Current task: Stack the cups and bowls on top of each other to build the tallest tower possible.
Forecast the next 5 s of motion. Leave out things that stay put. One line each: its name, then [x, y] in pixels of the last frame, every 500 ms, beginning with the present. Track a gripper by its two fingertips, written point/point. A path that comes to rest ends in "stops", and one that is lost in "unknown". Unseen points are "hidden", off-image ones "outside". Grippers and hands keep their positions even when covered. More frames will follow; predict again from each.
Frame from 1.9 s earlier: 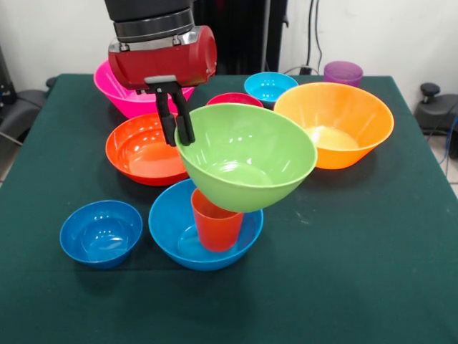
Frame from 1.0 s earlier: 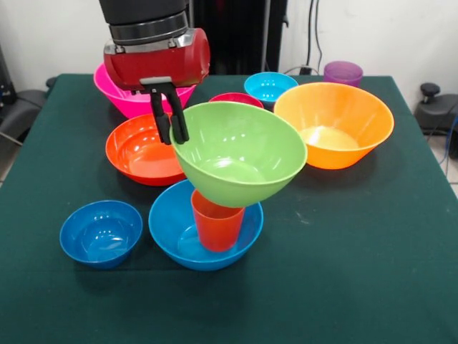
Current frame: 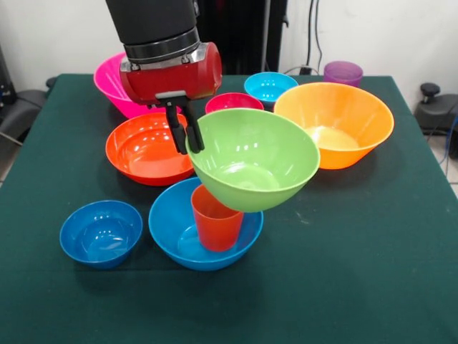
green bowl: [253, 158] [259, 161] [261, 161] [249, 160] [216, 154] [198, 156] [193, 159] [198, 161] [201, 162] [206, 161] [209, 167]
gripper: [192, 153]/[192, 153] [198, 157]/[198, 157] [201, 158]/[201, 158] [195, 157]/[195, 157] [156, 148]/[156, 148] [128, 149]/[128, 149] [132, 154]/[132, 154] [136, 155]/[136, 155] [139, 156]/[139, 156] [145, 156]/[145, 156] [147, 159]/[147, 159]

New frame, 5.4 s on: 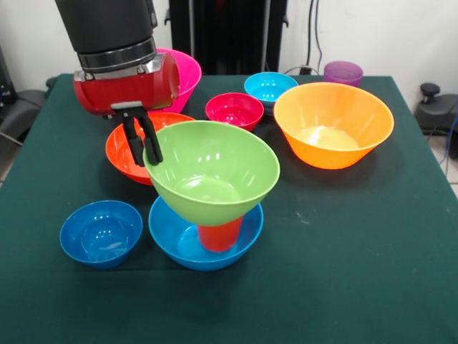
green bowl: [211, 172] [223, 173] [231, 182] [256, 239] [277, 292] [266, 291] stops
gripper: [149, 165]/[149, 165] [163, 169]/[163, 169] [181, 166]/[171, 167] [192, 167]/[160, 170] [189, 175]/[156, 179] [208, 175]/[175, 179] [267, 159]/[234, 162] [346, 156]/[314, 158] [341, 154]/[309, 154] [313, 153]/[282, 152] [308, 153]/[278, 151]

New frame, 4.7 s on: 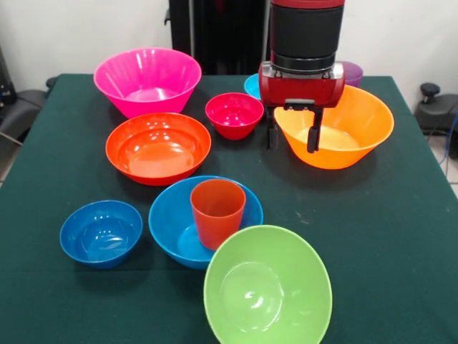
shallow red-orange bowl: [158, 149] [158, 149] [158, 149] [158, 149] [158, 149] [158, 149] [158, 149] [147, 145] [146, 147] [143, 146] [140, 146]
gripper: [310, 154]/[279, 152] [307, 152]/[277, 150] [301, 146]/[272, 143] [277, 142]/[250, 140] [260, 146]/[234, 143] [263, 153]/[238, 150] [236, 155]/[213, 152] [227, 156]/[204, 153] [227, 155]/[204, 152] [225, 153]/[202, 150] [220, 148]/[198, 145]

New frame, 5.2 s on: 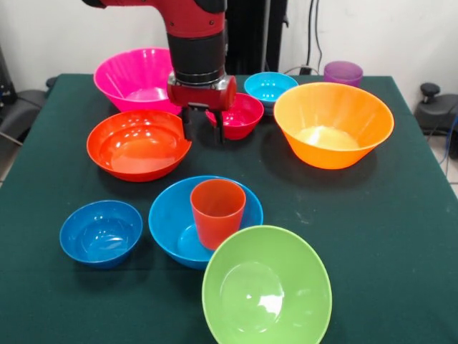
shallow red-orange bowl: [140, 145] [140, 145] [140, 145] [140, 145] [140, 145] [139, 148] [135, 152] [144, 155] [166, 146] [185, 133] [195, 122]
gripper: [217, 144]/[194, 141] [208, 139]/[184, 135] [207, 140]/[185, 137] [202, 142]/[181, 139] [196, 145]/[175, 143] [196, 156]/[175, 154] [186, 167]/[174, 166] [197, 167]/[188, 166] [215, 145]/[215, 145] [235, 133]/[235, 133] [249, 118]/[249, 118]

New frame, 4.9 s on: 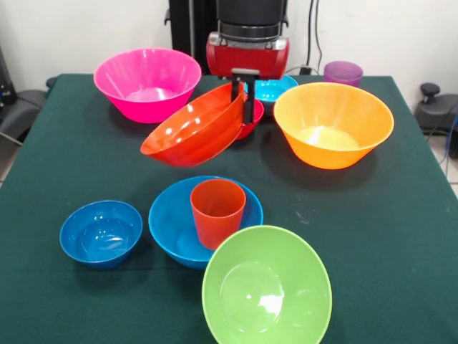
shallow red-orange bowl: [194, 125] [196, 117] [192, 131] [193, 150] [202, 162] [203, 185] [201, 189] stops
gripper: [245, 124]/[245, 124] [247, 117]/[247, 117] [244, 132]/[244, 132] [246, 151]/[246, 151] [256, 164]/[256, 164] [270, 176]/[246, 174] [280, 178]/[246, 174] [280, 176]/[246, 172] [297, 154]/[260, 151] [333, 126]/[294, 125] [345, 125]/[309, 123]

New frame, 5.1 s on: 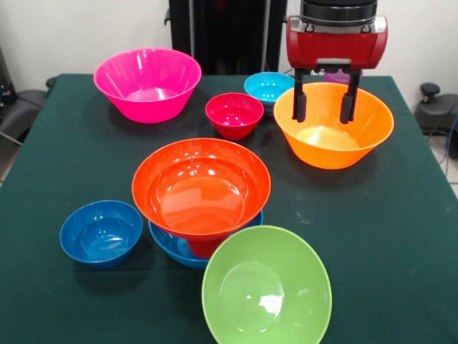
gripper: [344, 124]/[309, 123] [345, 126]/[312, 124] [348, 119]/[316, 117] [368, 113]/[336, 110] [392, 108]/[361, 105] [391, 126]/[361, 123] [375, 157]/[347, 153] [376, 153]/[348, 148] [394, 141]/[365, 136] [405, 138]/[375, 132] [402, 138]/[373, 132]

